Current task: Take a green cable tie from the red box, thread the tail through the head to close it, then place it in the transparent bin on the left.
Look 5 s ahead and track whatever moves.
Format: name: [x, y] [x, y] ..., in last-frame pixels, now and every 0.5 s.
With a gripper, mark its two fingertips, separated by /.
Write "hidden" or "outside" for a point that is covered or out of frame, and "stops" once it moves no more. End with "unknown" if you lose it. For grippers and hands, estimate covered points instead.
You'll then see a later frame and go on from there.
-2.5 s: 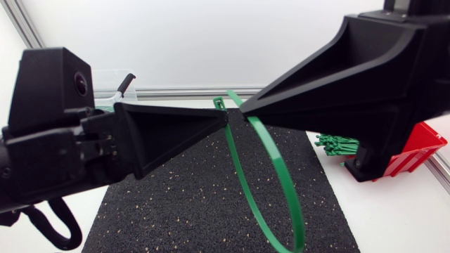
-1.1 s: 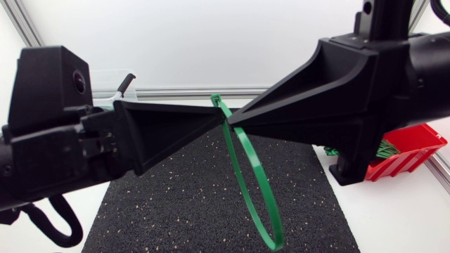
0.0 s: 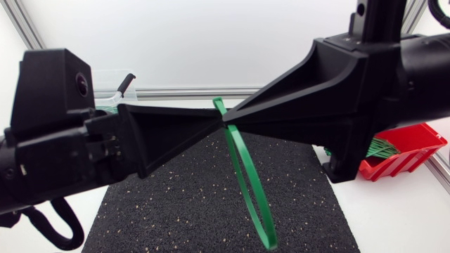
green cable tie: [247, 174] [237, 174] [238, 174] [246, 179] [252, 184] [248, 169] [236, 178] [230, 187] [229, 191] [229, 196] [229, 201]
robot's left gripper: [229, 123]/[229, 123] [226, 127]/[227, 127] [224, 127]/[224, 127] [230, 136]/[230, 136] [230, 140]/[231, 140] [227, 127]/[227, 127] [223, 147]/[223, 147] [222, 162]/[222, 162] [226, 172]/[226, 173] [221, 175]/[222, 176] [222, 179]/[222, 180]
robot's right gripper: [218, 121]/[218, 121] [208, 123]/[208, 123] [211, 120]/[211, 120] [214, 116]/[214, 116] [212, 112]/[217, 131] [215, 99]/[224, 137] [223, 95]/[231, 124] [215, 123]/[226, 146] [208, 157]/[219, 169] [205, 161]/[211, 167] [201, 161]/[204, 163]

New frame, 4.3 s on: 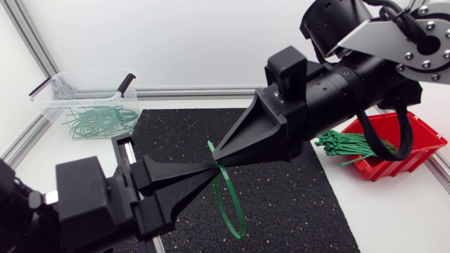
green cable tie: [228, 193] [230, 200] [227, 201] [219, 195] [176, 163] [102, 89] [84, 71] [91, 91] [95, 115] [96, 119] [96, 119]
robot's left gripper: [221, 171]/[222, 172] [222, 179]/[223, 180] [222, 181]/[222, 182] [222, 189]/[222, 189] [168, 148]/[168, 149] [78, 72]/[79, 72] [65, 48]/[65, 48] [70, 74]/[96, 72] [62, 88]/[97, 87] [57, 114]/[95, 113] [57, 135]/[96, 134]
robot's right gripper: [207, 159]/[214, 167] [199, 160]/[205, 165] [201, 158]/[201, 159] [195, 157]/[195, 157] [214, 160]/[238, 166] [229, 169]/[259, 169] [236, 170]/[266, 168] [245, 174]/[274, 170] [295, 149]/[325, 147] [330, 153]/[366, 149] [340, 154]/[378, 151]

